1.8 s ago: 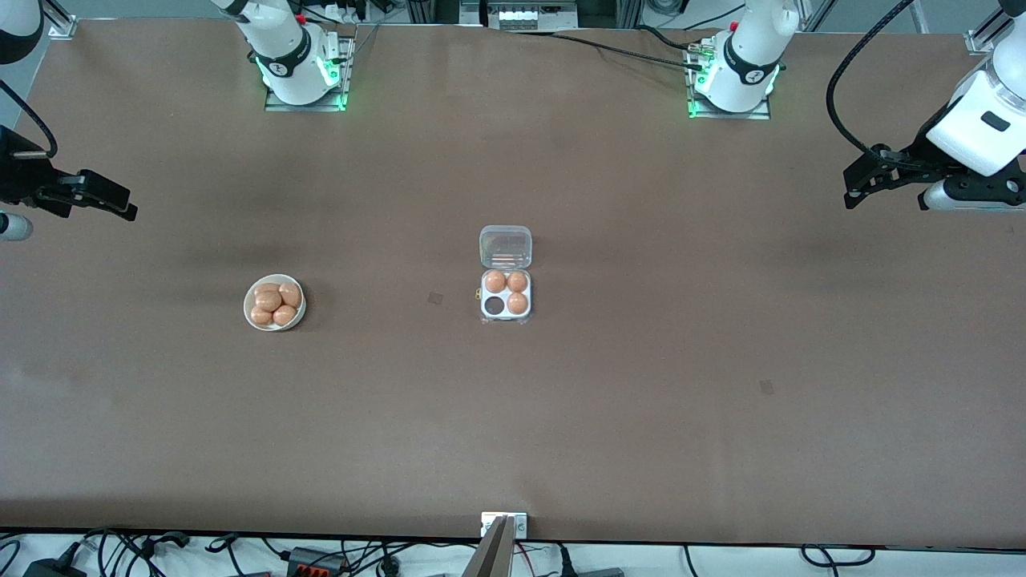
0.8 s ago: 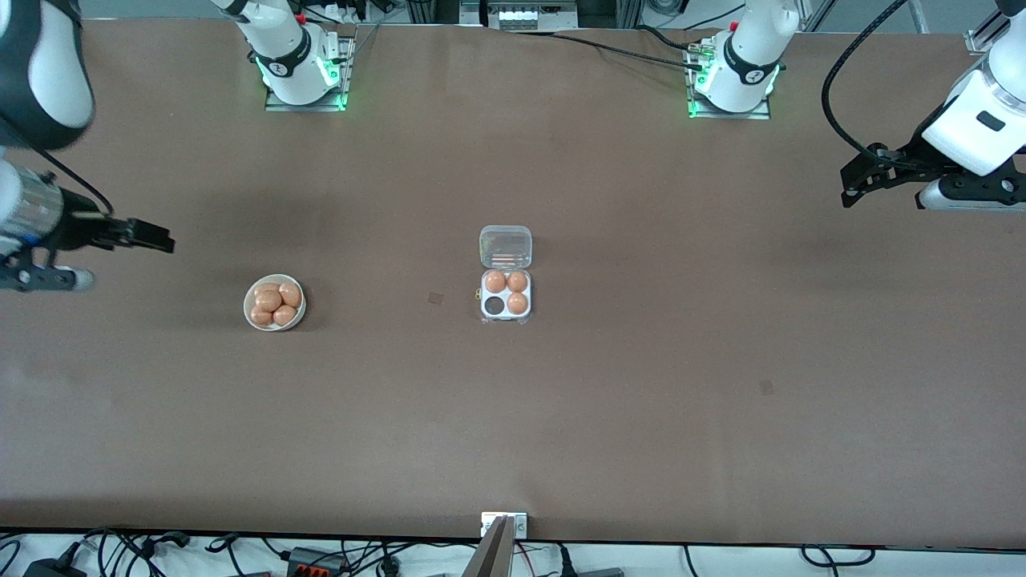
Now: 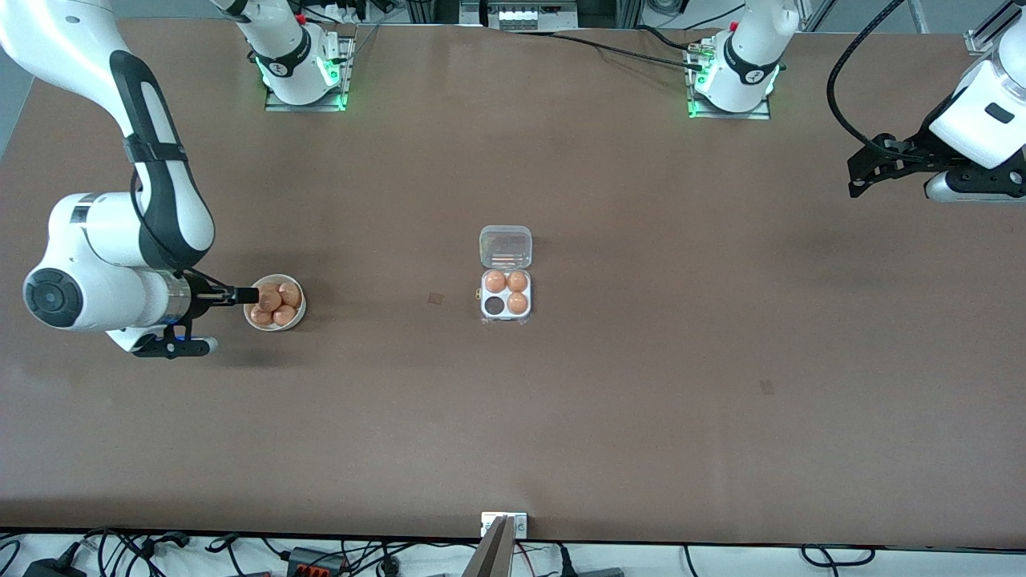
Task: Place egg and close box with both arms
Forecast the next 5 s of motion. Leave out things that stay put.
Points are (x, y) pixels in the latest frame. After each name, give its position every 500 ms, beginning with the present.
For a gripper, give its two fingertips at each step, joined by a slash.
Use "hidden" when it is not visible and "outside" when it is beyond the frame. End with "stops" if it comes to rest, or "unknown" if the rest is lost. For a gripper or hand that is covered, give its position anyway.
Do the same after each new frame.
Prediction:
brown egg: (269, 300) (269, 300) (269, 300) (269, 300) (274, 311) (370, 313) (444, 308) (491, 303) stops
robot's left gripper: (854, 192)/(924, 192) (852, 190)/(921, 191) (847, 180)/(916, 181) (820, 183)/(888, 187) (799, 197)/(866, 204) (803, 197)/(870, 204) (809, 197)/(878, 204) (810, 196)/(879, 203) (808, 196)/(877, 203) (813, 197)/(882, 203) (803, 184)/(871, 191)
robot's right gripper: (208, 296)/(253, 296) (230, 295)/(272, 295) (241, 298)/(280, 298) (259, 297)/(281, 298) (261, 310)/(281, 309) (359, 318)/(380, 310) (439, 307)/(460, 299) (479, 302)/(499, 295) (481, 301)/(501, 294) (473, 305)/(508, 297) (354, 335)/(404, 332)

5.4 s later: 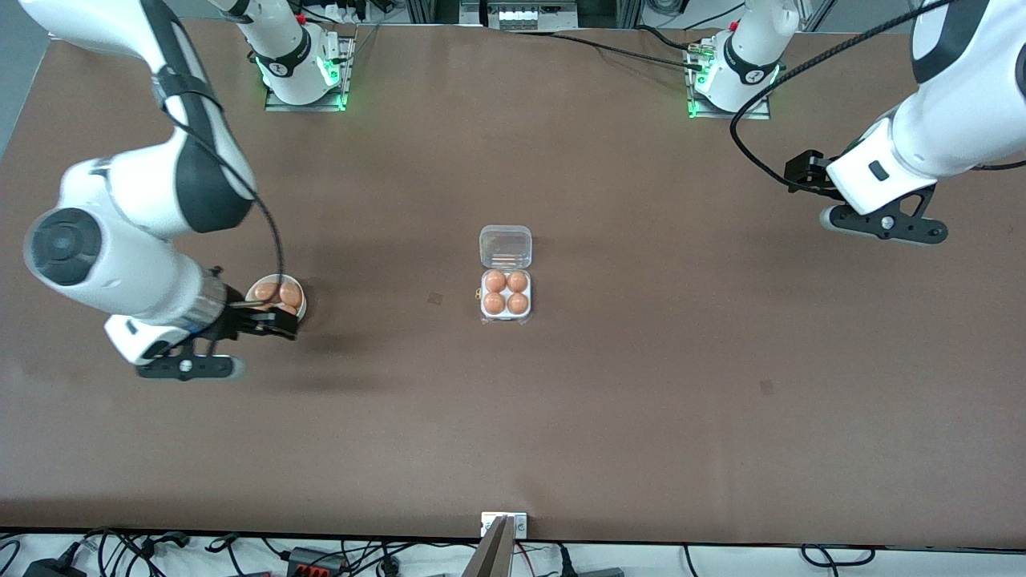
robot's left gripper: (793, 186)/(855, 196) (742, 174)/(765, 179) (609, 184)/(610, 184) (525, 171)/(526, 171) (504, 212)/(504, 213) (502, 260)/(503, 261) (538, 242)/(539, 242) (654, 224)/(657, 225) (737, 213)/(781, 229) (812, 208)/(878, 218) (815, 215)/(877, 220)
robot's right gripper: (240, 335)/(293, 335) (147, 319)/(203, 322) (41, 269)/(103, 277) (39, 246)/(101, 253) (63, 215)/(122, 221) (59, 217)/(120, 222) (55, 218)/(116, 222) (52, 218)/(113, 223) (52, 217)/(114, 222) (51, 215)/(112, 220) (53, 208)/(114, 213)

